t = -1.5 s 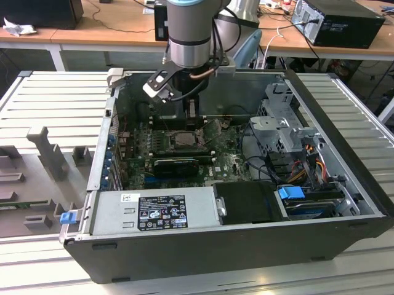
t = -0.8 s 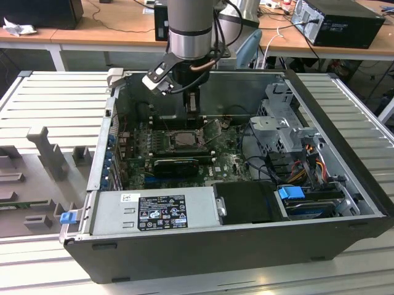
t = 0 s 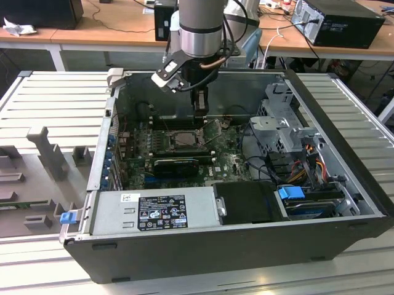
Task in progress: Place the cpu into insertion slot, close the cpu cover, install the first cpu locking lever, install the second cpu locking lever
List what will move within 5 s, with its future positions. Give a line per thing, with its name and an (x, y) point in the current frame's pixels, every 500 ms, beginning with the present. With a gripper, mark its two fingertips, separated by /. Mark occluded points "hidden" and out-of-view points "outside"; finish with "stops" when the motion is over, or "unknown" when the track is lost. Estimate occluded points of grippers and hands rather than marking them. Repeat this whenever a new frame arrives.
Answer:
metal cpu cover: (211, 132) (211, 132) (211, 132) (211, 132) (208, 131) (205, 130) (202, 129) (198, 132) (194, 134) (190, 136) (186, 139)
gripper: (199, 125)/(199, 125) (208, 125)/(208, 125) (216, 125)/(216, 125) (230, 127)/(230, 126) (226, 129)/(226, 129) (221, 129)/(221, 129) (214, 129)/(214, 129) (205, 130)/(205, 130) (199, 131)/(199, 131) (195, 135)/(195, 134) (190, 135)/(190, 135)

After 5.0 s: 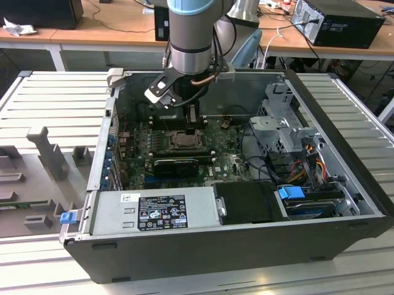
gripper: (190, 135)/(190, 135) (186, 135)/(186, 135) (185, 135)/(185, 135) (185, 134)/(185, 133) (185, 131)/(185, 130) (186, 123)/(186, 123) stops

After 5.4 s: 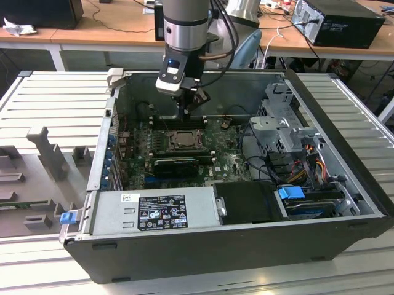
gripper: (184, 121)/(184, 121) (184, 121)/(184, 121) (184, 121)/(184, 121) (184, 121)/(184, 121) (184, 121)/(184, 121) (183, 121)/(183, 121) (183, 121)/(183, 120) (183, 121)/(183, 120) (183, 121)/(182, 121) (171, 121)/(171, 121) (160, 122)/(160, 122)

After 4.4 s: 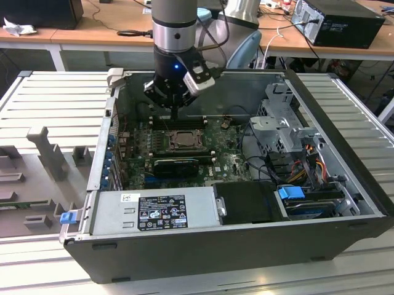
metal cpu locking lever: (165, 124) (165, 124) (165, 124) (165, 124) (165, 124) (167, 124) (174, 124) (178, 124) (182, 125) stops
gripper: (173, 121)/(173, 121) (161, 122)/(161, 122) (156, 123)/(155, 123) (154, 121)/(153, 121) (154, 118)/(154, 118) (159, 117)/(159, 117) (169, 117)/(168, 117) (179, 117)/(179, 117) (179, 114)/(179, 114) (181, 118)/(181, 118) (184, 121)/(184, 121)

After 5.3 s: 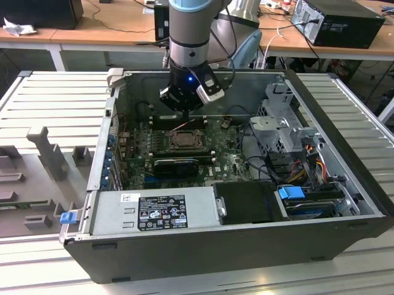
gripper: (185, 122)/(185, 122) (187, 123)/(187, 123) (188, 125)/(188, 125) (189, 127)/(189, 127) (189, 129)/(189, 129) (190, 132)/(190, 132) (190, 131)/(190, 131) (190, 131)/(190, 131) (190, 127)/(190, 127) stops

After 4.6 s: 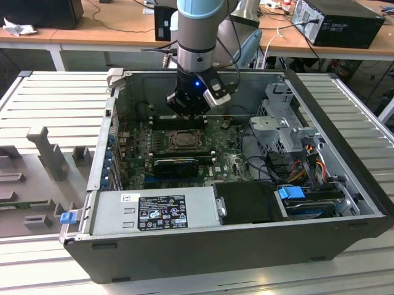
gripper: (190, 127)/(190, 127) (190, 127)/(190, 127) (190, 128)/(190, 128) (191, 128)/(190, 128) (191, 126)/(191, 126) (191, 122)/(191, 122) (192, 121)/(191, 121) (192, 126)/(192, 126) (192, 133)/(192, 133) (193, 137)/(192, 137) (189, 143)/(189, 143)

